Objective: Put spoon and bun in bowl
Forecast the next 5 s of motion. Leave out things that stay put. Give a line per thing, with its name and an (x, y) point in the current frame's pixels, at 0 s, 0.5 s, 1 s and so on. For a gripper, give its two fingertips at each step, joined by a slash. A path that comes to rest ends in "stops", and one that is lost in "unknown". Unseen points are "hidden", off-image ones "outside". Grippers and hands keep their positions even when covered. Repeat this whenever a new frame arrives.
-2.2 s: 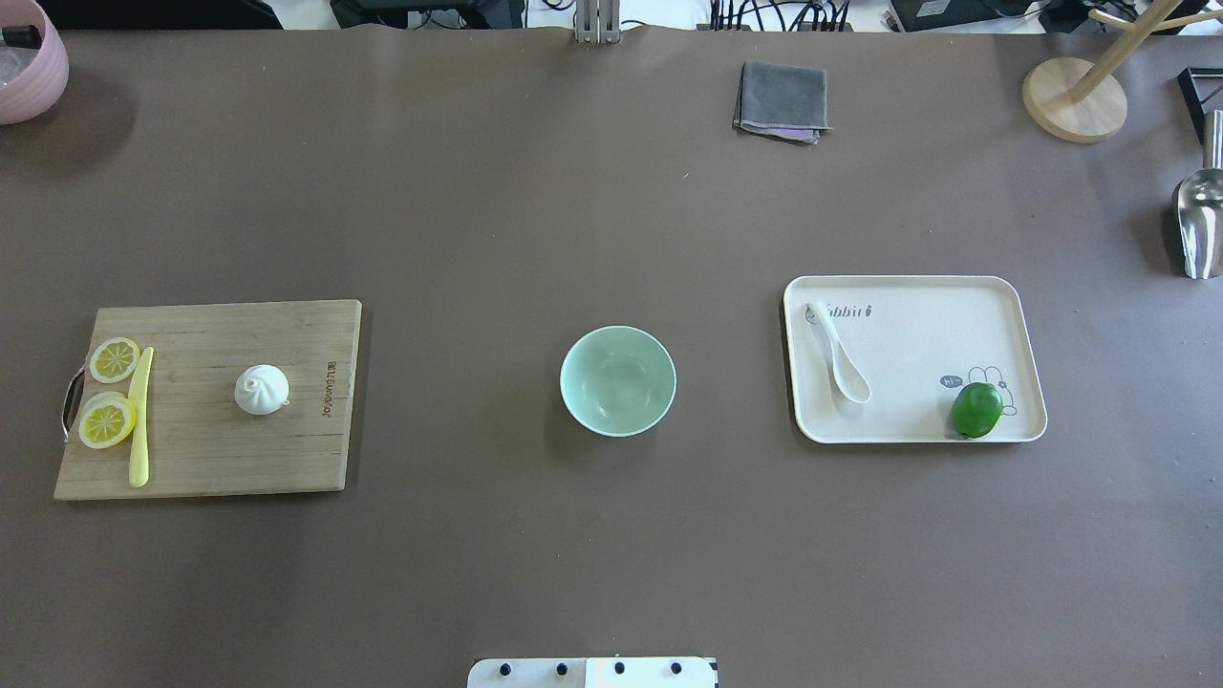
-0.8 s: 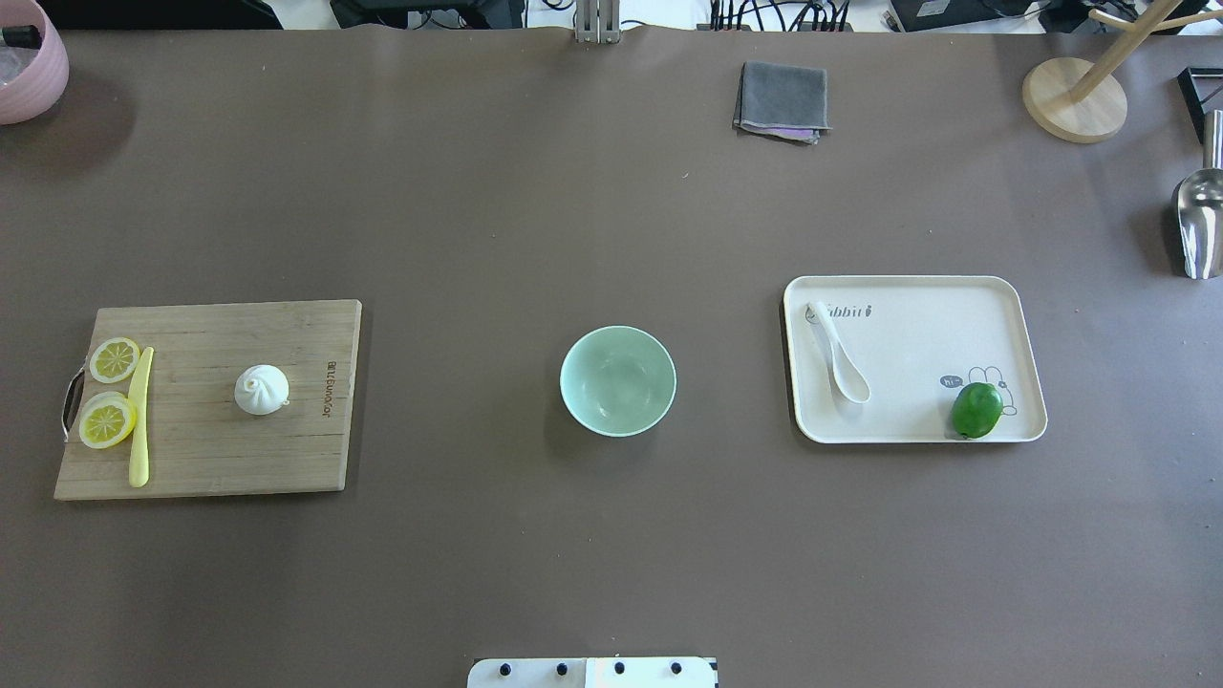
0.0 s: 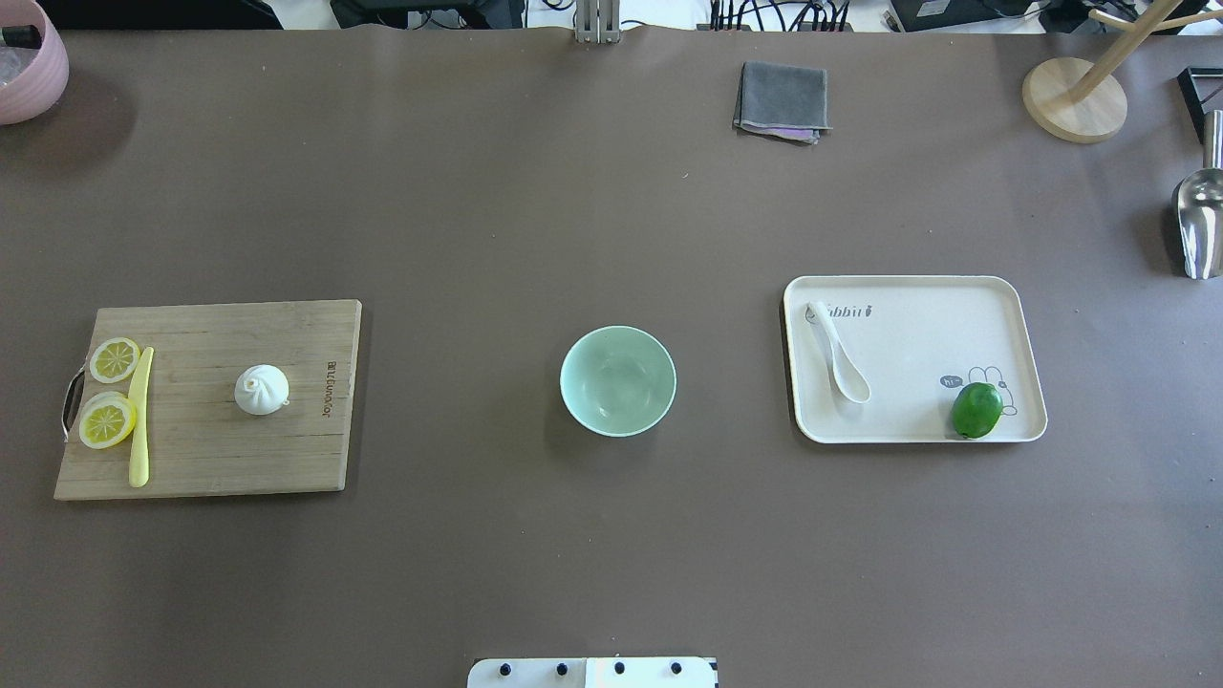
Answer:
white steamed bun: (262, 390) (262, 390) (262, 390) (262, 390) (262, 390) (262, 390) (262, 390) (262, 390) (265, 386) (271, 376) (278, 366)
robot's left gripper: outside outside outside outside outside (100, 292)/(175, 285) (212, 333)/(283, 330) (229, 358)/(299, 357) (225, 386)/(295, 386) (240, 390)/(281, 390) (274, 373)/(286, 373)
robot's right gripper: outside outside outside outside outside (1164, 247)/outside (1111, 243)/(1179, 245) (1096, 245)/(1163, 249) (1080, 242)/(1146, 245) (1076, 241)/(1143, 244) (1052, 221)/(1119, 228)

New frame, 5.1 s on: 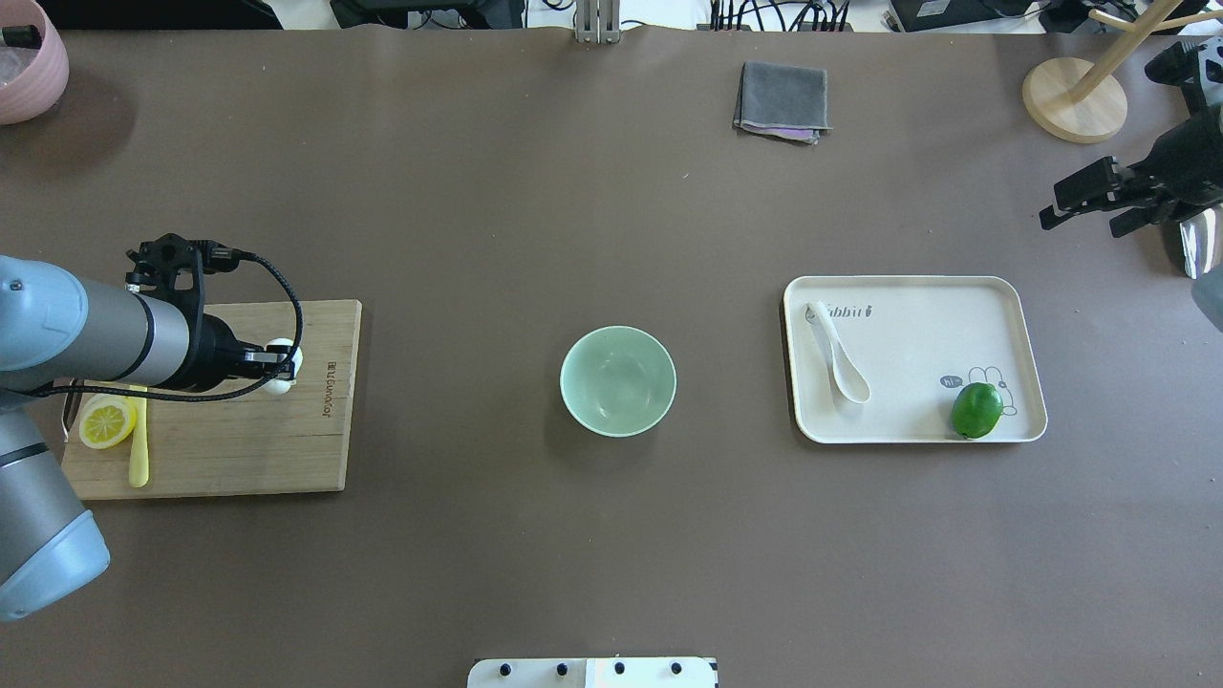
white steamed bun: (279, 365) (393, 310) (513, 312) (591, 344) (610, 365) hidden hidden (631, 388) stops
robot's left gripper: (280, 368)/(292, 368) (393, 306)/(405, 305) (516, 312)/(527, 310) (591, 362)/(601, 360) (604, 366)/(627, 363) (593, 361)/(664, 351) (590, 360)/(666, 350) (580, 349)/(654, 339) (535, 259)/(611, 251) (491, 206)/(567, 200) (474, 199)/(549, 192)
robot's right gripper: (1046, 221)/(1113, 227) (974, 230)/(1043, 235) (921, 253)/(988, 255) (860, 287)/(927, 285) (832, 300)/(899, 295) (821, 305)/(888, 300) (821, 307)/(888, 302) (817, 306)/(884, 301) (810, 318)/(876, 311) (800, 338)/(863, 328) (812, 341)/(856, 334)

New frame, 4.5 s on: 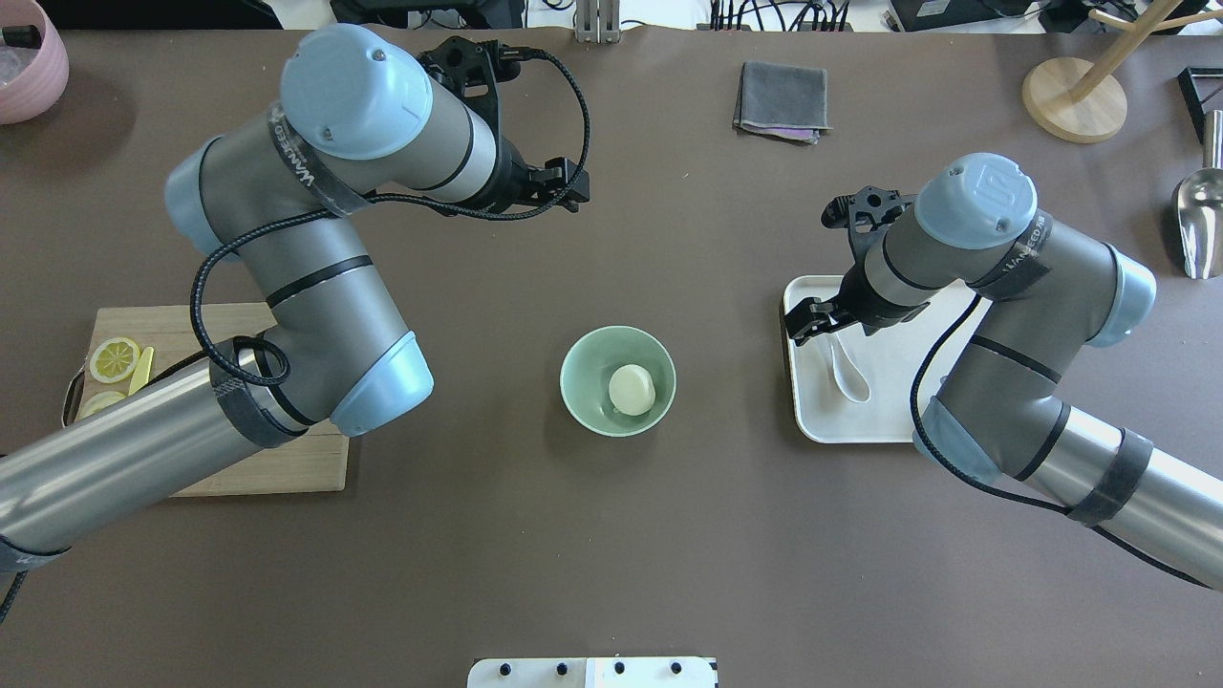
white ceramic spoon: (841, 357) (841, 357) (840, 357) (812, 329) (780, 296) (723, 320) (666, 344) (609, 368) stops
robot's left gripper: (492, 206)/(567, 200) (474, 199)/(549, 192) (465, 201)/(539, 197) (452, 204)/(526, 200) (396, 185)/(470, 185) (244, 117)/(318, 125) (202, 89)/(277, 94) (202, 85)/(277, 92) (173, 81)/(249, 87) (43, 114)/(124, 118) outside
robot's right gripper: (800, 338)/(863, 328) (811, 341)/(856, 334) (823, 341)/(840, 338) (805, 324)/(817, 322) (763, 275)/(775, 273) (661, 293)/(674, 293) (635, 338)/(648, 337) (597, 334)/(645, 336) (632, 263)/(706, 268) (869, 169)/(942, 170) (1103, 141)/(1177, 124)

